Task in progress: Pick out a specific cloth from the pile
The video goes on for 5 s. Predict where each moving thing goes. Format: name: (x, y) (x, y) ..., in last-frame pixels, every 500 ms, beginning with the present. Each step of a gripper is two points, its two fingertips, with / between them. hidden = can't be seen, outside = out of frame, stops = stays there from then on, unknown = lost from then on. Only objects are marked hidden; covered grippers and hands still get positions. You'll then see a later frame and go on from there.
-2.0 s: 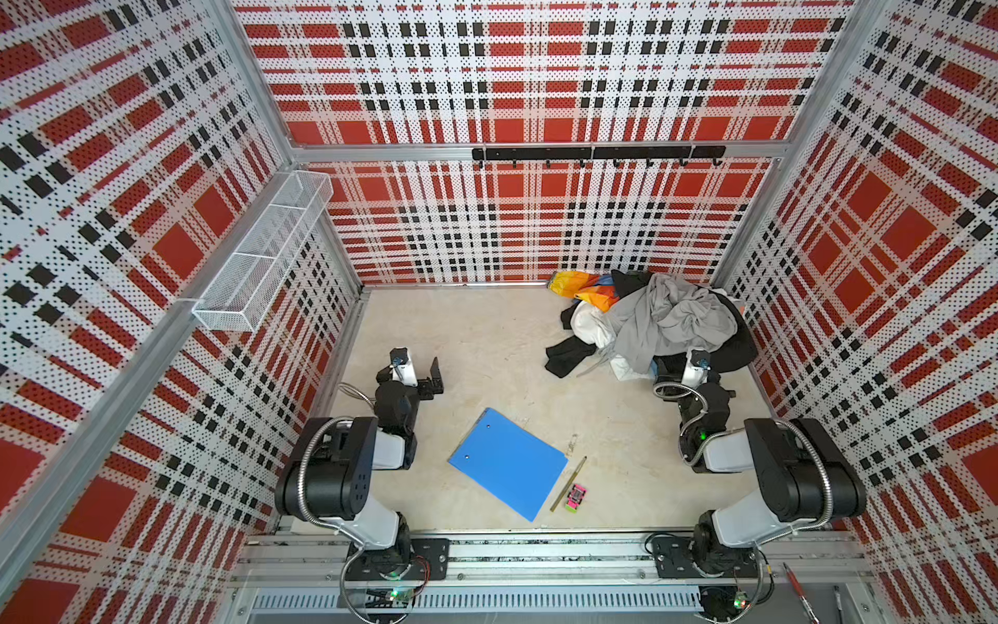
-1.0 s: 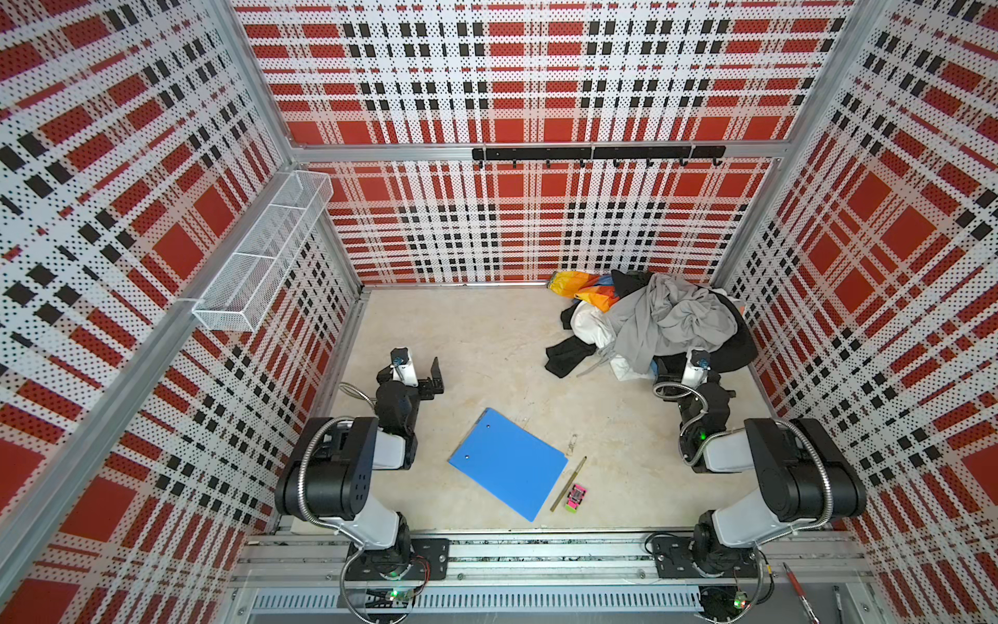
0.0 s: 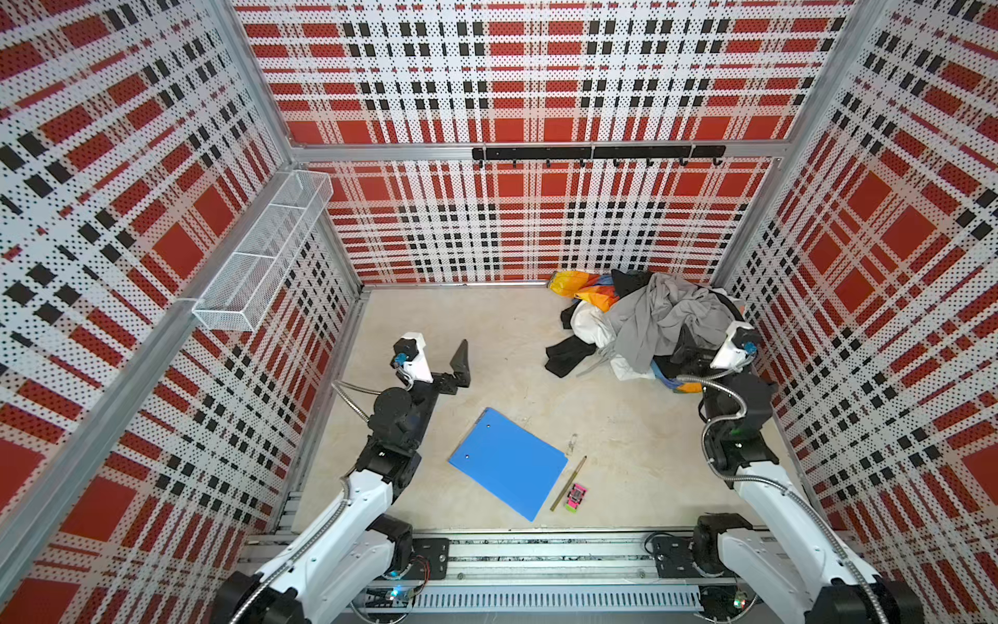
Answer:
grey garment: (666, 320) (667, 321) (667, 321) (667, 321) (667, 323) (647, 328) (648, 334) (648, 337) (643, 337) stops
left gripper: (421, 340)/(465, 340) (457, 371)/(491, 373) (457, 377)/(489, 379) (465, 384)/(497, 387) (468, 384)/(501, 387) stops
right gripper: (683, 324)/(720, 326) (630, 310)/(653, 306) (599, 318)/(615, 313) (593, 324)/(605, 320) (600, 320)/(613, 315) (627, 287)/(638, 282) (606, 313)/(618, 309) (575, 332)/(590, 334) (564, 354)/(579, 357) (561, 360)/(575, 362) (564, 349)/(577, 353)

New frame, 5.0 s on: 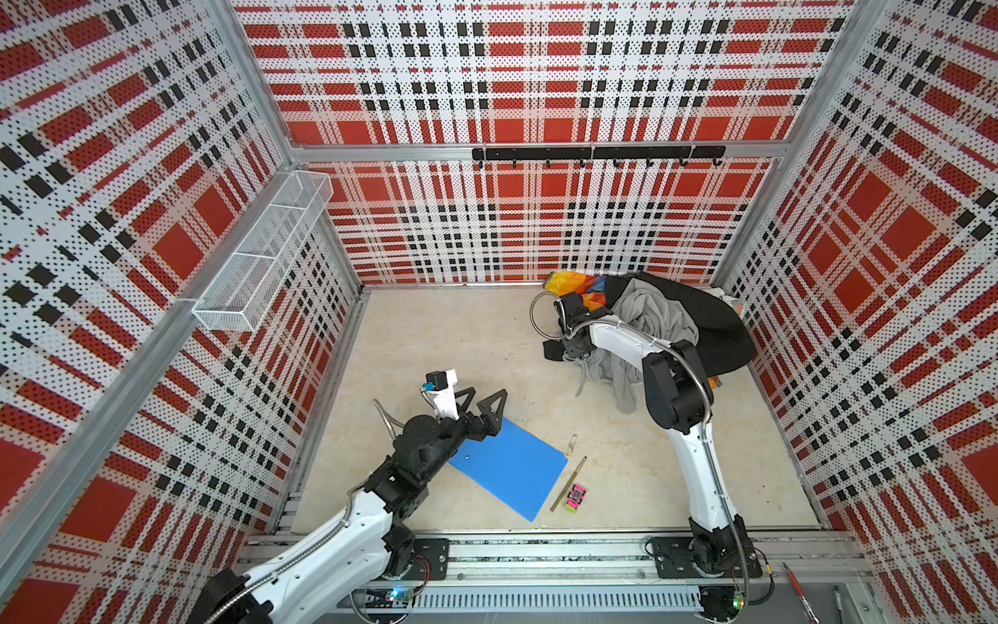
black jacket: (677, 318) (657, 318) (627, 321) (611, 321) (610, 321) (607, 321) (607, 320) (607, 318) (594, 309) (618, 284) (652, 267)
grey garment: (636, 339) (625, 342) (626, 341) (646, 365) stops
white cloth: (599, 343) (598, 338) (605, 339) (622, 346) (621, 345) (618, 348) (618, 349) (618, 349) (607, 351) (607, 345) (605, 340)
rainbow-coloured cloth: (579, 289) (566, 287) (557, 287) (558, 289) stops
right gripper: (564, 349)/(577, 353) (569, 316)/(581, 318) (619, 299)/(627, 295) (660, 332)/(669, 328) (653, 316)/(669, 310) (588, 318)/(605, 315) (568, 333)/(584, 333) (564, 328)/(574, 328) (575, 278)/(583, 273) (610, 248)/(617, 243) (676, 205)/(686, 202)

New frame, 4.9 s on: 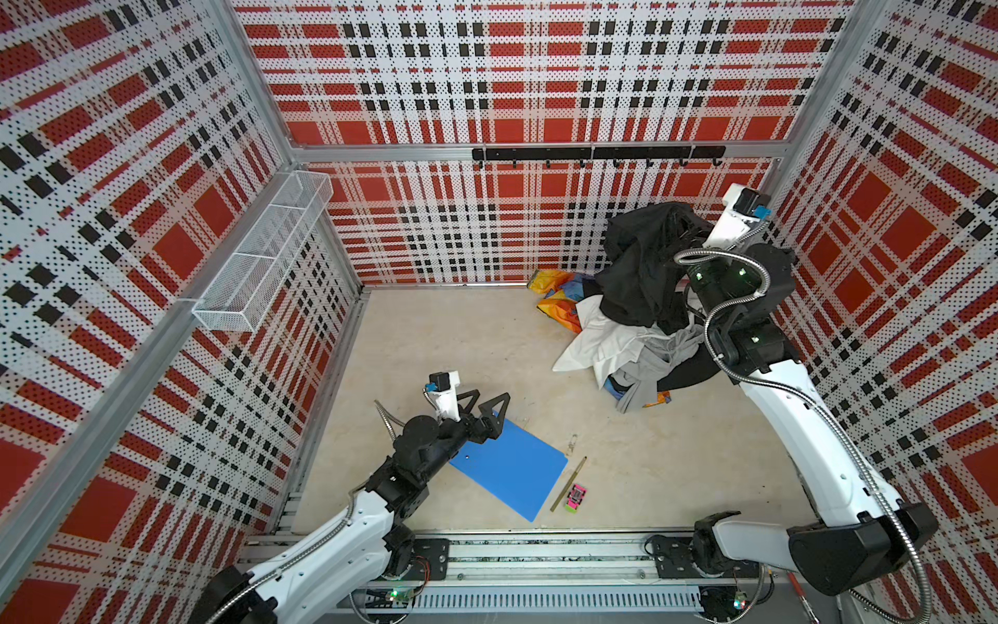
black jacket: (650, 268) (661, 255) (688, 243) (648, 217) (568, 229) (553, 238) (518, 252) (521, 250) (543, 261) (519, 276) (494, 281)
left gripper: (479, 392)/(510, 393) (481, 390)/(511, 393) (485, 390)/(511, 394) (478, 383)/(503, 389) (461, 381)/(485, 383) (458, 383)/(483, 385) (460, 385)/(483, 387) (460, 385)/(485, 385) (463, 385)/(488, 386) (461, 388)/(484, 390) (456, 391)/(480, 392)
right gripper: (671, 212)/(680, 209) (715, 159)/(724, 157) (764, 108)/(774, 107) (699, 92)/(710, 89) (604, 96)/(614, 93) (563, 117)/(572, 115) (522, 148)/(530, 146) (535, 139)/(544, 134) (562, 129)/(571, 125) (529, 156)/(538, 152) (497, 193)/(504, 189)

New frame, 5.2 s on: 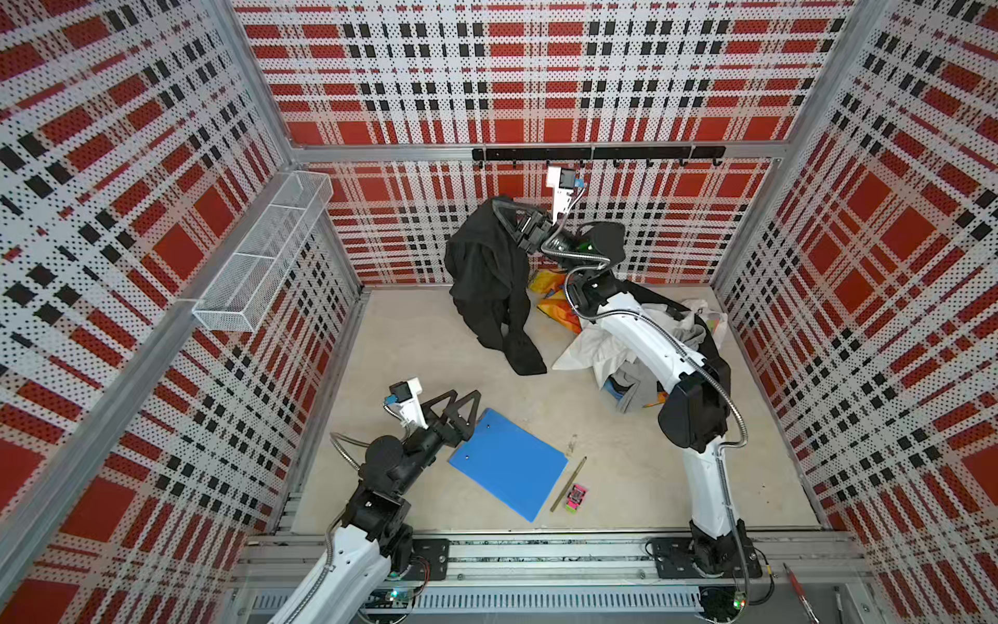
black jacket: (490, 281) (491, 315) (497, 334) (499, 337) (499, 339) (501, 339) (500, 345) (473, 349) (461, 346) stops
left gripper: (455, 392)/(479, 392) (458, 395)/(485, 393) (459, 395)/(486, 392) (466, 384)/(491, 383) (487, 354)/(508, 353) (509, 330)/(526, 331) (507, 344)/(524, 347) (474, 344)/(493, 347) (464, 326)/(483, 329) (452, 354)/(469, 370) (430, 369)/(454, 380)
right gripper: (491, 204)/(497, 200) (494, 267)/(499, 262) (509, 309)/(515, 301) (523, 324)/(531, 313) (549, 341)/(564, 328) (580, 351)/(614, 341) (599, 370)/(629, 362) (608, 380)/(634, 371) (610, 383)/(629, 373) (613, 384)/(627, 373) (638, 378)/(655, 369)

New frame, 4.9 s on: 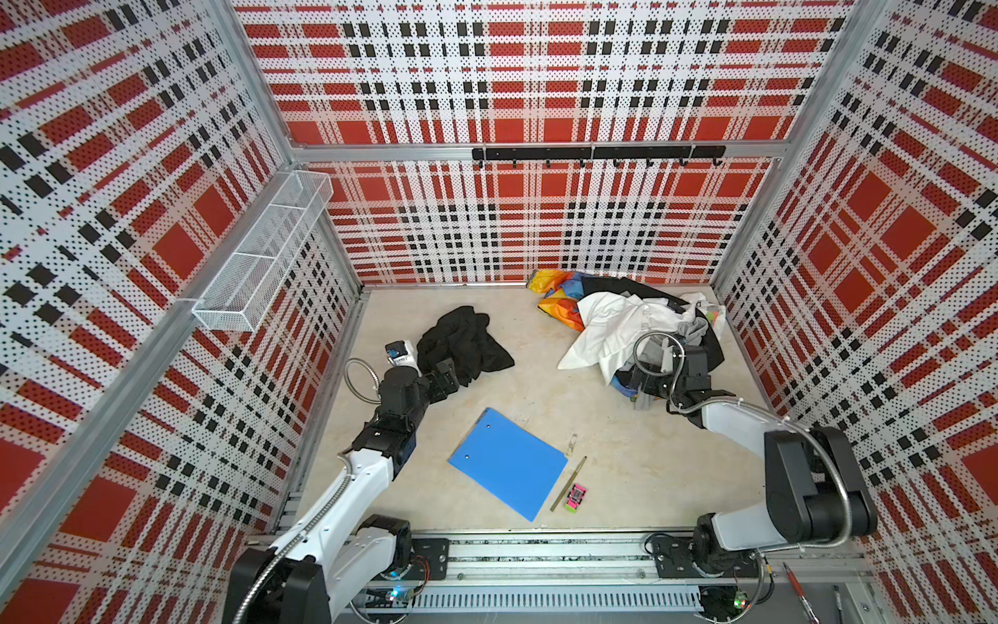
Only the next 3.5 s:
left gripper: (435, 367)/(457, 381) (412, 378)/(444, 379) (395, 379)/(441, 374) (394, 367)/(437, 364) stops
right gripper: (632, 379)/(646, 368) (663, 373)/(694, 371) (674, 385)/(713, 388) (675, 384)/(716, 386) (674, 384)/(716, 385) (671, 374)/(713, 376) (666, 360)/(708, 362) (657, 363)/(702, 359)

